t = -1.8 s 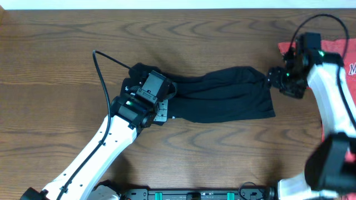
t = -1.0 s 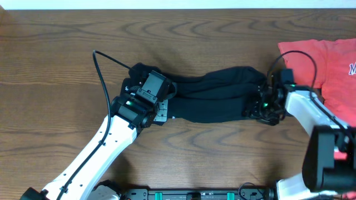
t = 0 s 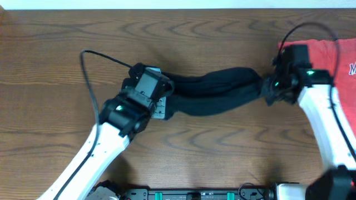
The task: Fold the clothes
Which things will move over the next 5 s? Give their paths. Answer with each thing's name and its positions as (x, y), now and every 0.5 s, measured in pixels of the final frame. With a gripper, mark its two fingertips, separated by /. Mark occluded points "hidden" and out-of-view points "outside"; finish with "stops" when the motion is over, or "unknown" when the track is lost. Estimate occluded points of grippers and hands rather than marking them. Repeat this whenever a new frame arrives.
black shirt: (197, 92) (208, 82) (206, 85) (215, 76) (191, 32) (186, 27) (197, 58) (203, 64) (202, 76) (204, 75) (205, 70)
robot's left gripper: (150, 99)/(151, 99) (131, 83)/(132, 83) (124, 81)/(125, 81) (152, 35)/(153, 35) outside (115, 17)/(116, 17) (130, 52)/(131, 52) (135, 77)/(136, 77) (135, 118)/(136, 118) (146, 107)/(146, 107) (139, 90)/(140, 90)
robot's right gripper: (265, 88)/(265, 88) (294, 55)/(294, 55) (319, 40)/(319, 40) (301, 27)/(301, 27) outside (296, 14)/(296, 14) (287, 47)/(287, 47) (265, 71)/(265, 71) (263, 102)/(263, 102) (263, 102)/(263, 102) (269, 82)/(269, 82)

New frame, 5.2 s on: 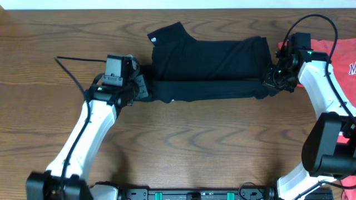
robot's left gripper: (142, 87)/(142, 87) (146, 73)/(147, 72) (147, 78)/(155, 76) (147, 76)/(164, 72) (151, 65)/(165, 62) (153, 59)/(166, 57) (148, 59)/(156, 58) (140, 68)/(157, 68) (154, 94)/(173, 97) (155, 99)/(175, 101) (155, 99)/(175, 101)
robot's right gripper: (266, 84)/(266, 84) (268, 70)/(268, 70) (259, 74)/(262, 76) (255, 53)/(279, 62) (251, 40)/(277, 45) (244, 45)/(270, 46) (251, 43)/(278, 43) (249, 56)/(276, 58) (240, 79)/(265, 81) (236, 78)/(259, 81) (236, 87)/(255, 90)

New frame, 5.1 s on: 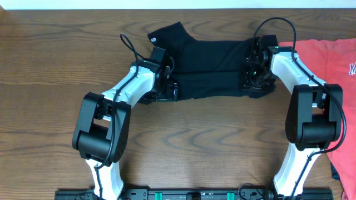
black shirt: (202, 68) (202, 69) (201, 70) (198, 72) (198, 75) (205, 79) (206, 82) (209, 85) (212, 88) stops
robot's left gripper: (156, 99)/(175, 101) (165, 104)/(165, 104) (164, 112)/(164, 112) (164, 113)/(165, 113) (164, 112)/(164, 112) (155, 116)/(156, 116) (145, 125)/(145, 125) (143, 127)/(144, 127) (140, 124)/(145, 123) (141, 115)/(149, 114) (154, 73)/(164, 73)
robot's right gripper: (241, 88)/(250, 90) (244, 92)/(244, 92) (242, 98)/(242, 98) (230, 99)/(230, 99) (228, 104)/(228, 104) (266, 90)/(266, 90) (272, 94)/(272, 94) (274, 105)/(274, 105) (263, 104)/(288, 114) (271, 84)/(299, 94) (259, 83)/(288, 90)

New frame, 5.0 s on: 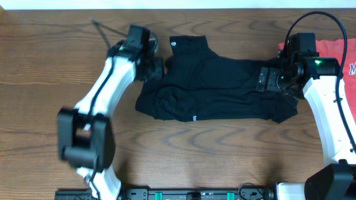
black shirt: (213, 88) (213, 88) (213, 88) (213, 88) (213, 88) (211, 87) (201, 79) (198, 75) stops
robot's left gripper: (154, 73)/(164, 73) (162, 51)/(174, 52) (161, 41)/(182, 42) (165, 40)/(183, 41) (190, 47)/(200, 48) (181, 48)/(182, 48) (160, 31)/(160, 31) (166, 41)/(167, 41) (181, 47)/(182, 47) (181, 50)/(181, 50) (180, 53)/(180, 53)
robot's right gripper: (259, 83)/(288, 90) (258, 87)/(287, 93) (251, 90)/(279, 94) (245, 95)/(274, 99) (245, 95)/(274, 98) (247, 91)/(270, 93) (243, 84)/(269, 87) (248, 71)/(265, 72) (251, 47)/(271, 47) (252, 45)/(272, 45) (252, 35)/(271, 35)

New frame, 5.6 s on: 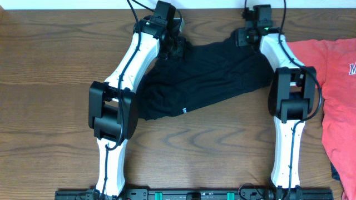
black shirt: (200, 77) (201, 77) (201, 77) (201, 79) (200, 82) (197, 90) (197, 92) stops
robot's left gripper: (180, 53)/(180, 53) (179, 55)/(180, 55) (179, 49)/(179, 49) (174, 50)/(175, 50) (166, 57)/(167, 57) (161, 72)/(162, 72) (169, 92)/(170, 92) (167, 102)/(167, 102) (167, 99)/(169, 100) (171, 78)/(176, 78) (184, 81)/(184, 81)
robot's right gripper: (236, 36)/(249, 35) (247, 39)/(247, 39) (267, 43)/(267, 43) (265, 47)/(265, 47) (272, 48)/(272, 48) (272, 61)/(272, 61) (268, 65)/(268, 65) (264, 75)/(264, 75) (257, 63)/(282, 68) (247, 58)/(272, 61) (243, 58)/(268, 61)

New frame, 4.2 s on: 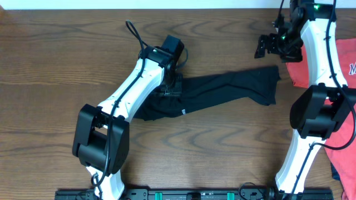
robot's left gripper: (166, 93)/(176, 93) (175, 74)/(175, 74) (186, 87)/(186, 87) (168, 98)/(168, 97) (163, 100)/(163, 100) (162, 81)/(169, 80) (135, 85)/(150, 78) (134, 89)/(148, 81) (134, 92)/(149, 83) stops
robot's right gripper: (255, 56)/(281, 60) (244, 58)/(269, 61) (244, 58)/(269, 61) (245, 58)/(270, 61) (245, 59)/(270, 63) (248, 51)/(273, 54) (268, 52)/(294, 59) (263, 65)/(286, 71) (257, 70)/(277, 76) (256, 69)/(265, 73) (258, 75)/(258, 75)

